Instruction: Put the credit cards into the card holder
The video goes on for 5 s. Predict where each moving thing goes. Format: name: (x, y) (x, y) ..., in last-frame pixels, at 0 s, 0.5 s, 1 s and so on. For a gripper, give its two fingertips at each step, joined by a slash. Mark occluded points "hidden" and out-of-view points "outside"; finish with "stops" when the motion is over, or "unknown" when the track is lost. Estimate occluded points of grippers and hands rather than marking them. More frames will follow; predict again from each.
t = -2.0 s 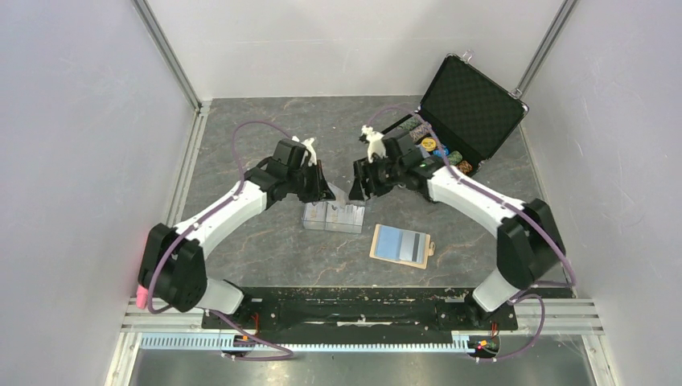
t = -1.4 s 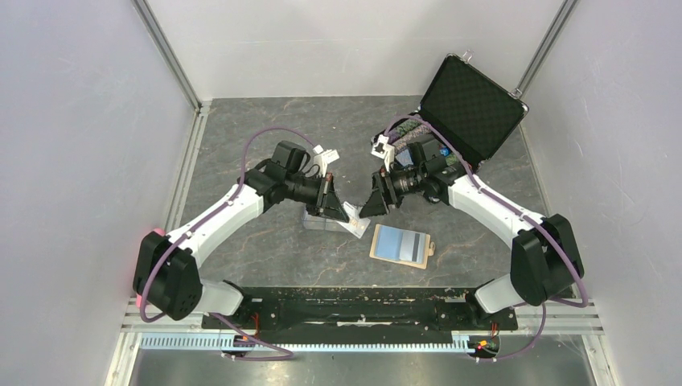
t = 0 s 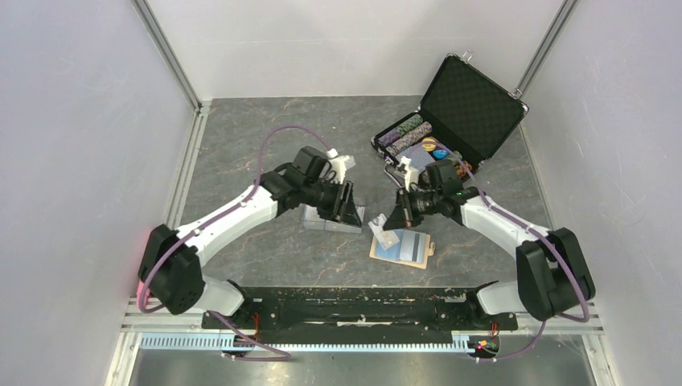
silver credit card: (383, 231) (392, 235) (402, 238) (407, 243) (404, 244) (407, 238) (413, 236) (413, 240) (410, 241) stops
silver credit card: (351, 218) (341, 216) (332, 214) (326, 213) stops
silver credit card: (314, 213) (304, 211) (293, 209) (287, 208) hidden hidden hidden hidden hidden hidden hidden
clear plastic card stand: (332, 216) (323, 215) (313, 213) (306, 212) stops
robot's left gripper: (353, 223)/(361, 225) (387, 224)/(394, 226) (352, 219)/(354, 220) (366, 244)/(367, 244) (362, 251)/(362, 251) (368, 254)/(368, 254) (377, 259)/(377, 259) stops
robot's right gripper: (384, 227)/(384, 227) (407, 225)/(407, 225) (408, 225)/(408, 225) (409, 241)/(409, 241) (407, 243)/(407, 243) (407, 231)/(407, 231) (418, 229)/(418, 229) (413, 236)/(413, 236) (410, 238)/(410, 238) (406, 240)/(406, 240) (404, 241)/(404, 241)

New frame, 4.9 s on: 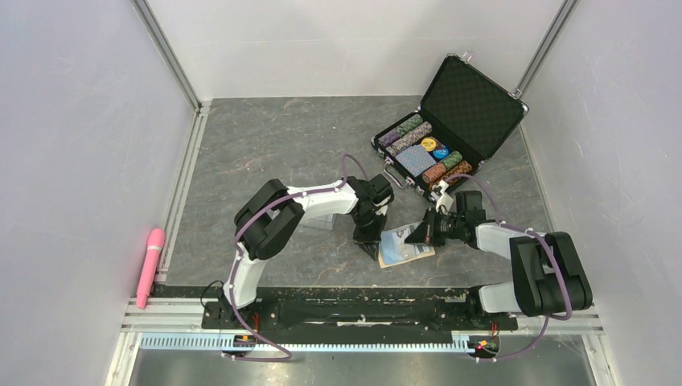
robot's left gripper: (376, 258)/(376, 258) (376, 257)/(376, 257) (375, 252)/(375, 252) (377, 250)/(377, 250) (385, 248)/(385, 248) (385, 250)/(385, 250) (377, 247)/(379, 247) (375, 222)/(385, 223) (356, 201)/(365, 198) (311, 197)/(323, 194) (299, 212)/(314, 210)
robot's right gripper: (405, 241)/(405, 241) (396, 242)/(396, 242) (394, 241)/(406, 243) (396, 239)/(416, 240) (404, 239)/(427, 236) (402, 244)/(412, 243) (395, 245)/(403, 245) (393, 237)/(410, 236) (387, 227)/(405, 226) (355, 216)/(372, 214) (352, 217)/(369, 215)

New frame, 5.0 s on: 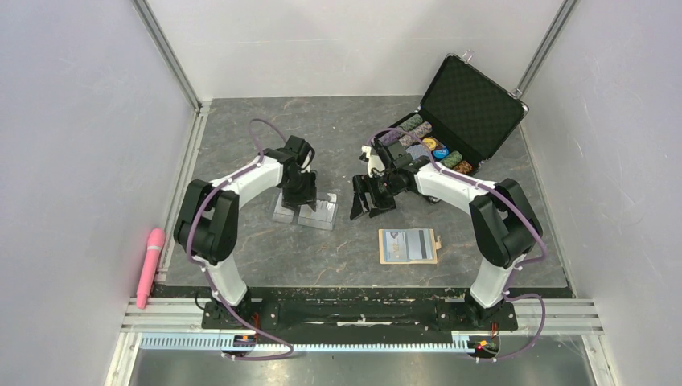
robot's left gripper: (299, 210)/(315, 209) (304, 211)/(319, 210) (327, 212)/(338, 211) (327, 212)/(331, 212) (328, 212)/(333, 212) (328, 208)/(336, 208) (327, 213)/(330, 213) stops
robot's right gripper: (352, 217)/(369, 215) (348, 218)/(364, 217) (338, 209)/(349, 209) stops

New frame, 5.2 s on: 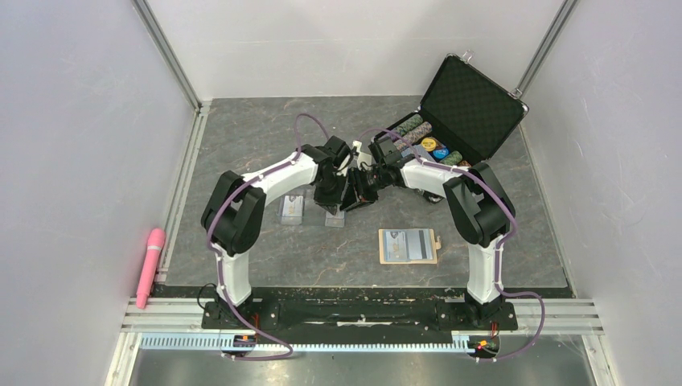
silver credit card: (396, 246) (396, 246) (396, 246) (396, 246) (396, 246) (396, 246) (396, 246) (396, 246) (396, 246) (382, 247) (376, 248)
silver credit card: (335, 212) (335, 212) (335, 212) (335, 212) (335, 212) (335, 211) (334, 199) (350, 202) (378, 223) (384, 229) (384, 237)
tan card holder with blue pockets: (408, 246) (408, 246) (408, 246) (408, 246) (408, 246) (408, 246) (408, 246) (408, 246) (408, 246) (394, 248) (388, 248)
robot's left gripper: (335, 213)/(335, 213) (324, 210)/(327, 211) (328, 214)/(328, 214) (328, 213)/(328, 213) (331, 208)/(331, 208) (340, 207)/(340, 207) (338, 203)/(338, 203) (341, 198)/(341, 198) (375, 221)/(375, 221) (383, 227)/(383, 227) (383, 233)/(383, 233)
robot's right gripper: (342, 209)/(346, 209) (342, 209)/(345, 209) (342, 209)/(345, 209) (342, 209)/(346, 209) (342, 209)/(346, 209) (342, 209)/(346, 209) (343, 205)/(351, 206) (364, 195)/(377, 196) (421, 217)/(438, 219) (415, 241)/(425, 242) (408, 242)/(418, 244)

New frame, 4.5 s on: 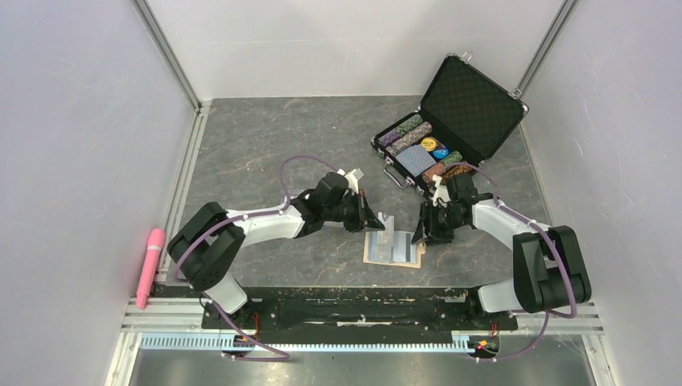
silver credit card: (385, 229) (384, 238) (381, 242) (379, 244) (379, 242) (380, 243) (381, 240) (382, 243) stops
robot's left gripper: (384, 227)/(384, 227) (383, 235)/(383, 235) (381, 238)/(381, 238) (378, 242)/(378, 242) (378, 238)/(378, 238) (380, 241)/(380, 241) (380, 238)/(380, 238) (381, 240)/(381, 240) (383, 243)/(383, 243) stops

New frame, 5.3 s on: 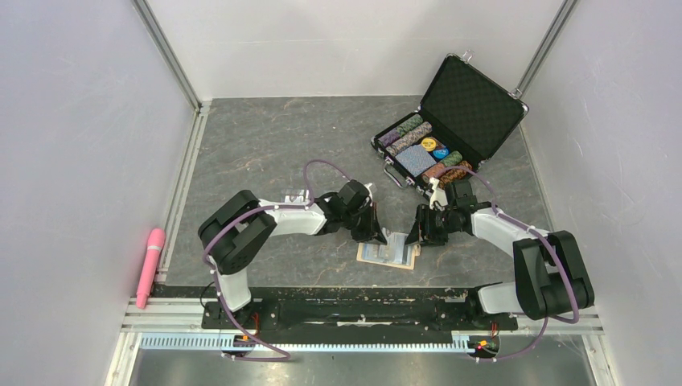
silver credit card: (375, 248) (373, 247) (372, 246) (372, 246) (371, 246) (368, 248) (363, 251) (355, 249) (350, 249) (354, 250) (357, 251)
silver credit card: (387, 246) (385, 246) (385, 245) (385, 245) (384, 246) (382, 248) (378, 252) (369, 252) (363, 255) (366, 256) (369, 257)
tan card holder with blue pockets: (387, 248) (385, 248) (385, 248) (385, 248) (384, 249) (381, 251) (376, 253) (367, 252) (362, 254) (366, 255) (369, 256)
robot's left gripper: (385, 242)/(385, 242) (383, 242)/(383, 242) (384, 242)/(384, 242) (384, 244)/(384, 244) (383, 245)/(383, 245) (385, 248)/(386, 248) (376, 248)/(386, 249) (366, 247)/(380, 251) (357, 246)/(372, 251) (368, 250)/(374, 252) (379, 261)/(387, 263)

